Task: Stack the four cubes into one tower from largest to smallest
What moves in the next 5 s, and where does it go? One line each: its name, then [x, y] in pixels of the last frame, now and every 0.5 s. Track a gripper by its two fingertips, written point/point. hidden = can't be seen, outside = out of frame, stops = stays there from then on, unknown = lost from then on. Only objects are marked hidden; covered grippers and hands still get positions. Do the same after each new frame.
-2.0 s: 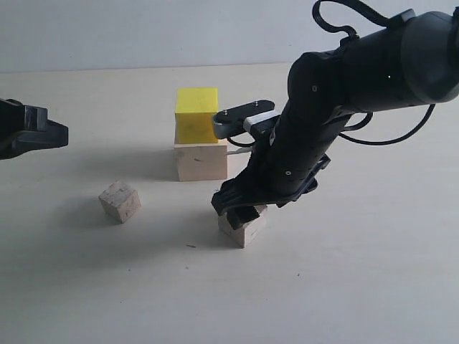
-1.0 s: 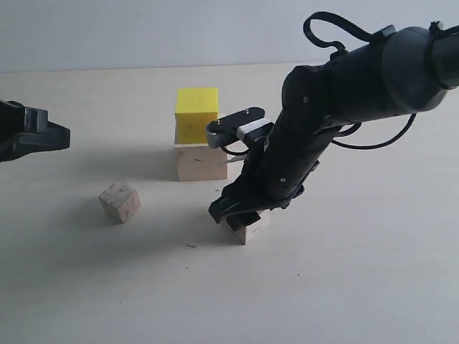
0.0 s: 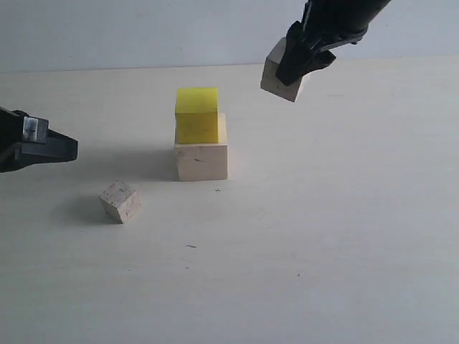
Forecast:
medium wooden cube: [284, 72] [236, 64] [202, 62] [203, 62] [197, 68] [198, 75] [200, 81] [199, 85] stops
robot's left gripper: [77, 151]/[77, 151] [84, 168]/[85, 168] [83, 162]/[83, 162] [85, 156]/[85, 156] [85, 151]/[86, 151] [86, 152]/[86, 152] [87, 154]/[87, 154] stops
robot's right gripper: [280, 80]/[302, 57] [232, 56]/[261, 46] [169, 42]/[215, 42] [181, 59]/[226, 64] [174, 68]/[218, 75] [177, 70]/[220, 75] [178, 77]/[220, 82] [175, 79]/[217, 85] [176, 81]/[219, 86] [176, 81]/[219, 86] [168, 79]/[219, 87]

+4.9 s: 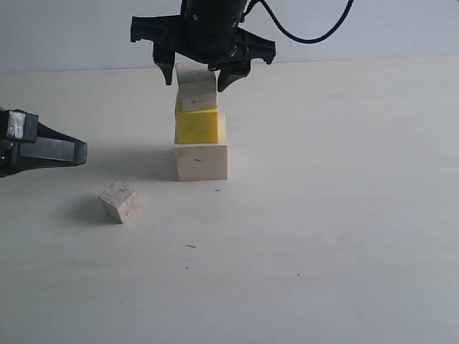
robot's right gripper: [169, 79]/[219, 87] [167, 80]/[218, 90] [166, 84]/[218, 94] [162, 86]/[213, 97] [181, 62]/[233, 67] [185, 45]/[228, 47] [233, 50]/[234, 50] [240, 70]/[240, 70] [225, 88]/[225, 88] [218, 91]/[218, 91] [217, 91]/[218, 91]

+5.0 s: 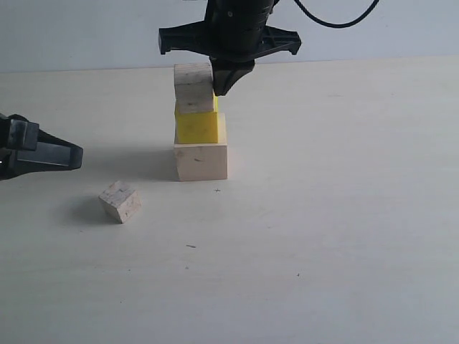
robot's left gripper: [83, 159]/[83, 159] [82, 160]/[83, 160] [82, 158]/[82, 158] [76, 146]/[76, 146] [68, 175]/[94, 183] [94, 178]/[122, 196] [97, 181]/[129, 200] [97, 184]/[128, 203] stops
robot's right gripper: [217, 91]/[218, 91] [252, 20]/[252, 20] outside [365, 75]/[365, 75] [416, 166]/[416, 166] stops

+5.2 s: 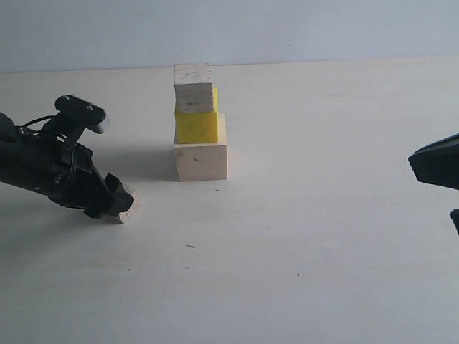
small wooden cube: [120, 201] [120, 201] [120, 201] [120, 201] [125, 190] [134, 156] [143, 97] [153, 38] [165, 32] [177, 39] [189, 47]
robot's left gripper: [100, 186]/[131, 204] [100, 186]/[131, 204] [100, 186]/[131, 204] [105, 192]/[135, 209] [110, 196]/[132, 208] [103, 128]/[124, 147] [86, 18]/[104, 42] [140, 7]/[148, 31] [176, 29]/[180, 52] [183, 29]/[188, 52] [181, 33]/[188, 56]
robot's right gripper: [415, 169]/[416, 169] [415, 169]/[416, 169] [413, 171]/[413, 171] [413, 171]/[413, 171] [413, 171]/[413, 171] [413, 171]/[413, 171] [413, 172]/[413, 172] [408, 180]/[408, 180] stops

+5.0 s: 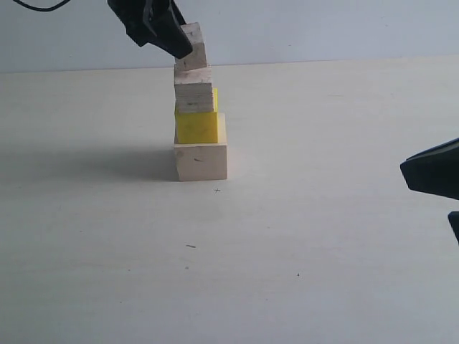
small wooden cube: [189, 47] [189, 49] [188, 51] [188, 54] [189, 58] [188, 56] [189, 58] stops
robot's left gripper: [181, 33]/[188, 56] [180, 48]/[185, 71] [183, 36]/[186, 60] [183, 44]/[186, 68] [184, 42]/[187, 66] [182, 41]/[186, 65] [184, 43]/[188, 67] [179, 44]/[183, 71] [179, 36]/[184, 70] [178, 36]/[184, 71] outside/[163, 31]

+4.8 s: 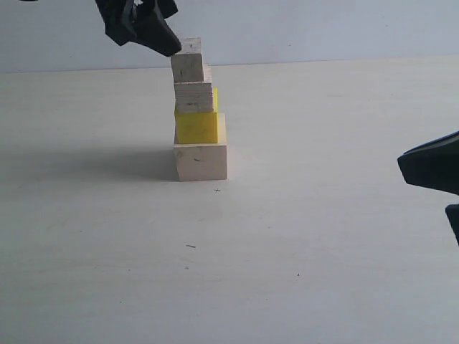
robot's left gripper: [172, 15]/[178, 53] outside outside [60, 57]/[61, 58] [33, 67]/[33, 68] outside outside outside outside outside outside
robot's right gripper: [403, 172]/[403, 171] [403, 172]/[403, 171] [385, 89]/[385, 89] outside stops

